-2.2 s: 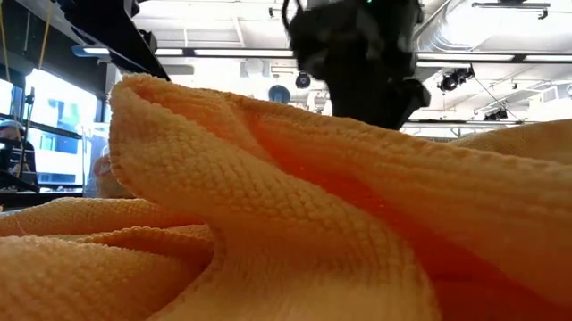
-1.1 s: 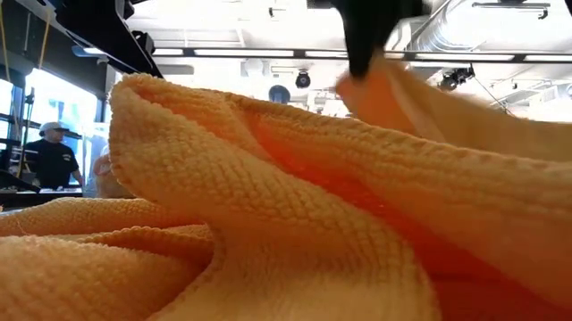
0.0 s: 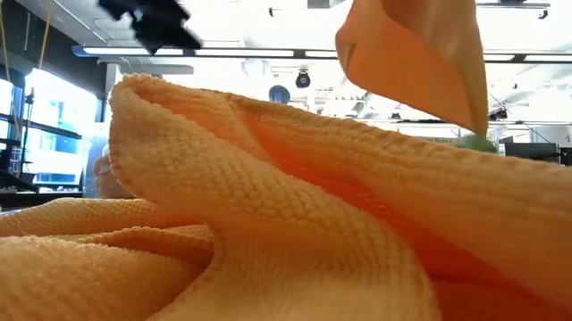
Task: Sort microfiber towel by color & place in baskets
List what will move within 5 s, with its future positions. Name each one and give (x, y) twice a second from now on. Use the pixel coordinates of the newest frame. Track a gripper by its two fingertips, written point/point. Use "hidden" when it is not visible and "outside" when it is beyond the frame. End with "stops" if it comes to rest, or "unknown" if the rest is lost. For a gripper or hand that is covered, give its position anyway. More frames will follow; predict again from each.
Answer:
orange microfiber towel: (420, 36) (374, 37) (327, 39) (312, 42) (320, 42) (276, 45) (214, 54) (179, 65) (165, 76) (153, 94) (143, 116)
robot's left gripper: (198, 49)/(185, 24) outside outside outside outside (323, 5)/(324, 4) (250, 27)/(250, 27) (202, 25)/(202, 25) (188, 53)/(188, 53) (189, 72)/(189, 72) (168, 113)/(168, 113)
robot's right gripper: outside outside outside outside outside outside (419, 63)/(421, 66) (421, 158)/(431, 161) (377, 157)/(392, 164) (361, 155)/(376, 162) (361, 155)/(376, 162)

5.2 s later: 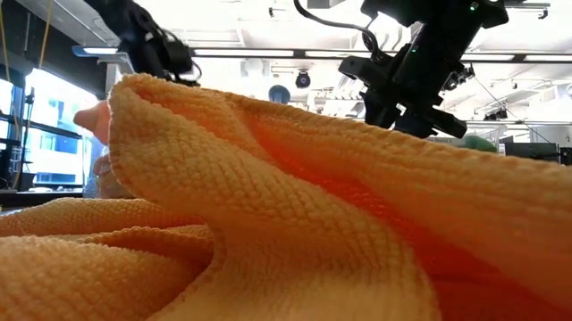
orange microfiber towel: (139, 125) (142, 131) (145, 137) (143, 135) (141, 132) (141, 133) (141, 133) (142, 134) (144, 139) (147, 147) (147, 144)
robot's left gripper: (175, 138)/(175, 138) (167, 180)/(167, 180) (167, 182)/(171, 182) (172, 140)/(179, 139) (165, 126)/(172, 125) (159, 138)/(172, 136) (168, 112)/(182, 108) (149, 112)/(164, 108) (151, 155)/(157, 154) (157, 177)/(157, 177) (160, 155)/(160, 155)

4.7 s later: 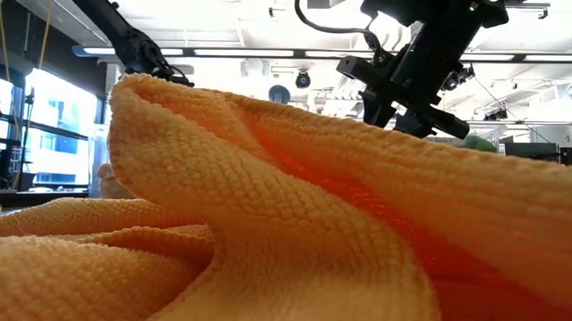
orange microfiber towel: (290, 218) (290, 218) (290, 218) (290, 218) (290, 218) (290, 218) (290, 218) (290, 218) (290, 219) (285, 222) (247, 182)
robot's left gripper: (157, 176)/(157, 176) (162, 136)/(162, 136) (160, 98)/(161, 98) (159, 130)/(163, 130) (157, 123)/(169, 121) (189, 90)/(197, 83) (203, 62)/(207, 52) (220, 30)/(220, 22) (223, 61)/(198, 53) (252, 197)/(190, 207) (126, 222)/(122, 223)
robot's right gripper: (359, 153)/(375, 161) (360, 153)/(375, 161) (368, 157)/(383, 163) (372, 155)/(386, 162) (384, 151)/(400, 157) (458, 160)/(459, 160) (526, 162)/(526, 162) (550, 116)/(550, 116) (561, 114)/(561, 114) outside outside

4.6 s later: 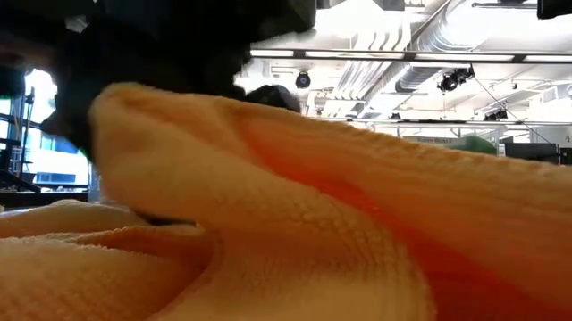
orange microfiber towel: hidden hidden hidden (145, 140) (145, 142) (145, 144) (145, 150) (146, 154) (145, 152) (143, 147) (143, 147)
orange microfiber towel: (284, 222) (238, 171) (192, 121) (155, 85) (153, 106) (151, 128) (149, 138) (148, 144) (150, 140) (152, 132) (153, 133)
robot's left gripper: (247, 230)/(189, 247) (112, 185)/(111, 185) (157, 38)/(157, 38) (155, 48)/(155, 48) (180, 95)/(180, 95) (174, 137)/(174, 137) (160, 159)/(160, 159) (159, 180)/(159, 180) (157, 179)/(166, 178) (161, 128)/(170, 127) (164, 116)/(172, 115)
robot's right gripper: outside outside (559, 106)/(559, 106) (534, 110)/(534, 110) (496, 119)/(496, 119) (482, 120)/(482, 120) (482, 120)/(482, 120) (485, 121)/(485, 121) (483, 120)/(483, 120) (431, 108)/(435, 111) (353, 116)/(356, 120)

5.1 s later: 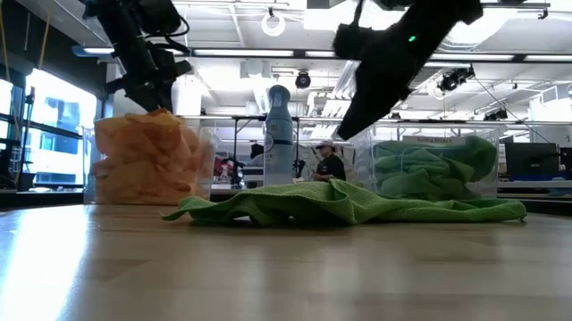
green microfiber towel: (340, 205) (337, 211) (357, 191) (367, 81) (389, 84) (411, 114) (424, 139) (427, 159) (427, 161) (426, 154) (425, 150)
robot's left gripper: (163, 117)/(171, 116) (174, 105)/(182, 102) (190, 88)/(196, 83) (194, 108)/(200, 103) (199, 123)/(205, 119) (208, 120)/(214, 117) (209, 121)/(215, 118) (209, 122)/(215, 118) (209, 122)/(215, 118) (209, 121)/(214, 119) (217, 116)/(217, 115)
robot's right gripper: (342, 132)/(345, 135) (343, 221)/(338, 216) (371, 206)/(371, 205) (364, 40)/(365, 40) (404, 21)/(404, 21) (430, 98)/(430, 98) (421, 132)/(421, 132) (421, 183)/(422, 183) (415, 183)/(425, 184) (418, 120)/(428, 124) (410, 80)/(411, 80)

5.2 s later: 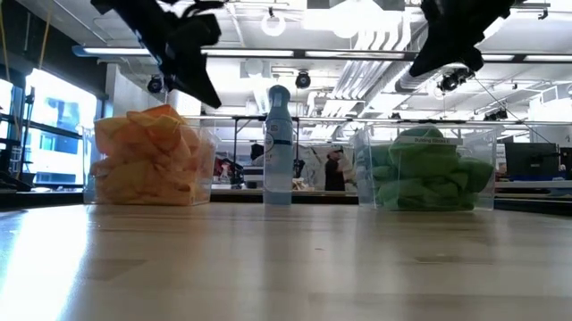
robot's left gripper: (219, 107)/(219, 107) (184, 93)/(184, 93) (145, 70)/(145, 70) (127, 58)/(127, 58) (133, 66)/(133, 66) stops
robot's right gripper: (411, 75)/(411, 75) (452, 113)/(452, 113) (428, 107)/(428, 107) (426, 104)/(426, 104) (424, 98)/(424, 98) (455, 92)/(455, 92) (476, 42)/(476, 42) (457, 78)/(457, 78) stops

